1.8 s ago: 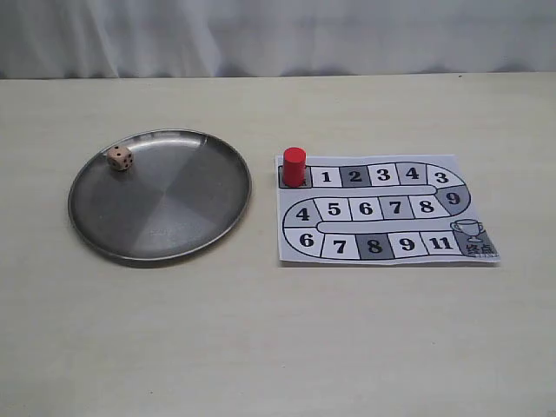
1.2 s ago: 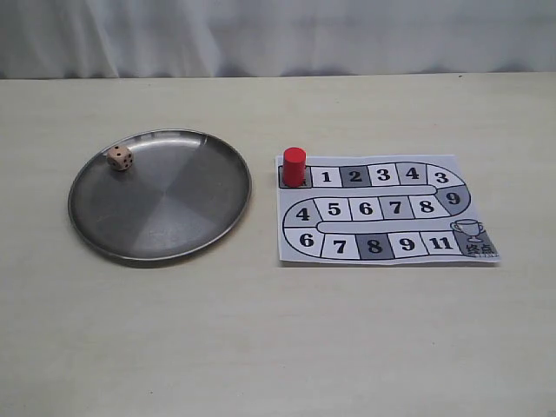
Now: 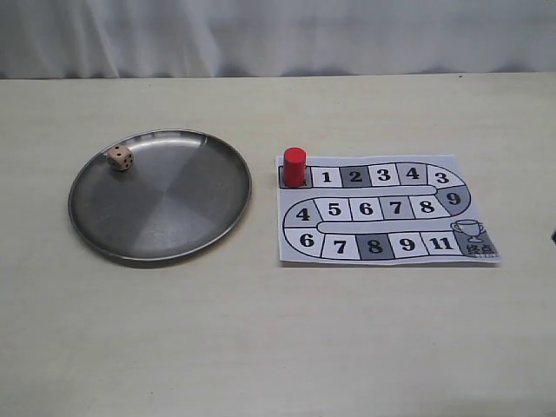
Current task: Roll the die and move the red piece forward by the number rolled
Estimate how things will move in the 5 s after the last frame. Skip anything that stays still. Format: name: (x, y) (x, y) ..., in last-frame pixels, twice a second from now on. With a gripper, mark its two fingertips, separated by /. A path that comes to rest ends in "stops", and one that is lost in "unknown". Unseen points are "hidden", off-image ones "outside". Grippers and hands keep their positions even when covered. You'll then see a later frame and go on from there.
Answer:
wooden die: (120, 158) (120, 158) (120, 158) hidden hidden (159, 88) (183, 66) (228, 116) (368, 134) (366, 157) (437, 184)
robot's right gripper: outside (403, 167)/(406, 167) (179, 147)/(213, 134) (98, 161)/(143, 142) (97, 168)/(138, 149) (124, 137)/(148, 128) (171, 57)/(195, 45) (212, 115)/(234, 103) (351, 131)/(376, 126) (344, 147)/(374, 140) (333, 149)/(384, 137)

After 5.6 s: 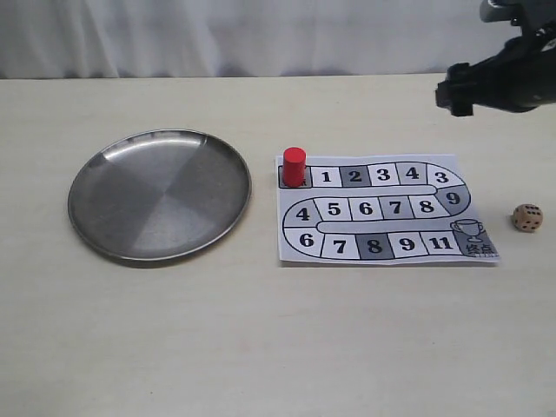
red cylinder piece: (295, 167) (295, 167) (295, 167) (295, 167) (295, 167) (295, 167) (296, 162) (305, 129) (317, 141) (328, 157) (355, 117)
robot's right gripper: (440, 97)/(501, 89) outside (554, 254)/outside (521, 202)/(524, 204) (347, 120)/(350, 119) (265, 131)/(306, 114) (268, 161)/(307, 143) (278, 154)/(298, 144) (303, 119)/(325, 109) (307, 159)/(327, 149) (339, 105)/(361, 97)

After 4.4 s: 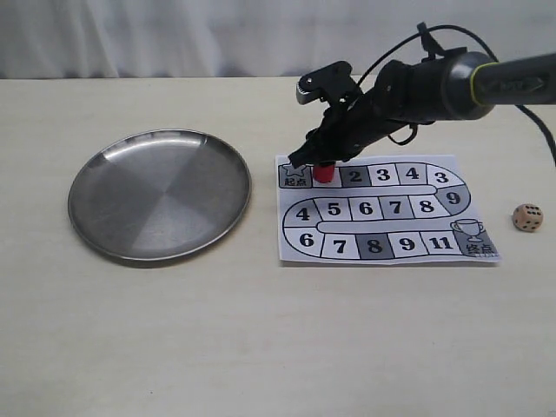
red cylinder piece: (324, 164) (354, 110) (358, 162) (391, 117) (404, 114) (419, 113) (437, 116) (456, 129) (454, 161) (466, 142) (462, 174)
robot's right gripper: (307, 160)/(327, 150) (334, 101)/(357, 92) (341, 157)/(361, 149) (373, 120)/(396, 112) (372, 159)/(394, 152) (398, 135)/(422, 129) (395, 158)/(417, 152) (440, 115)/(465, 110) (434, 161)/(458, 156) (446, 134)/(472, 128) (443, 180)/(468, 176)

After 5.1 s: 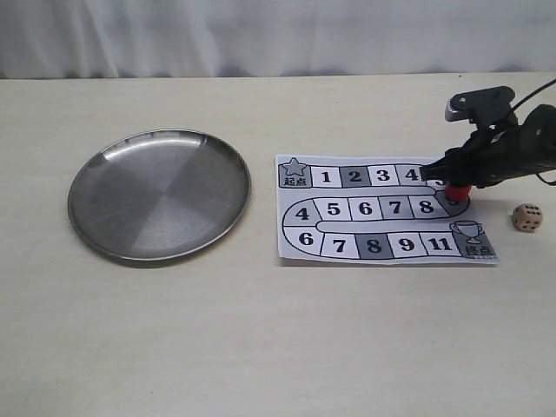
robot's right gripper: (442, 177)/(467, 173) (441, 178)/(466, 173) (441, 181)/(467, 177) (440, 186)/(467, 182) (440, 132)/(494, 129) outside outside outside outside outside outside

